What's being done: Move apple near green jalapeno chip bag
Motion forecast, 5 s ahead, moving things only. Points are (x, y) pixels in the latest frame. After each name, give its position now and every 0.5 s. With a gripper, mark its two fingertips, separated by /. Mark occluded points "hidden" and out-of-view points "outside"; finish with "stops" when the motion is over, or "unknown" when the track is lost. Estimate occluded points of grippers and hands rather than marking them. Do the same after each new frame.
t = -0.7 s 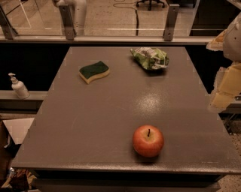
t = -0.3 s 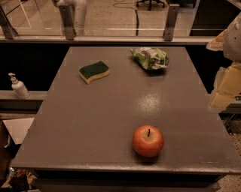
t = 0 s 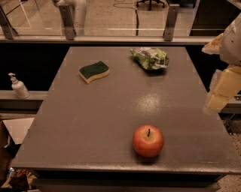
red apple: (148, 141) (148, 141) (148, 141) (148, 141) (148, 141) (148, 141) (148, 141) (147, 138) (153, 127) (161, 111) (169, 94)
robot gripper: (203, 50)/(208, 111) (198, 65)/(205, 125) (191, 80)/(199, 142) (181, 93)/(189, 157) (164, 100)/(169, 166) (147, 105)/(149, 173) (136, 116)/(137, 169) (135, 117)/(136, 163) (141, 109)/(141, 148) (150, 97)/(149, 128) (160, 83)/(157, 107)

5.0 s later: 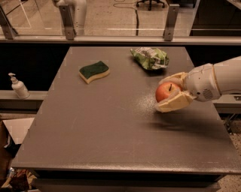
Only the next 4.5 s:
red apple: (169, 94) (171, 88) (173, 83) (175, 77) (174, 73) (170, 71) (168, 70) stops
robot gripper: (160, 83)/(157, 107) (163, 78)/(159, 99) (166, 72)/(161, 90) (169, 67)/(163, 82) (168, 64)/(161, 77) (164, 63)/(157, 74) (162, 62)/(156, 73) (162, 61)/(156, 72) (170, 57)/(154, 75) (179, 53)/(155, 79)

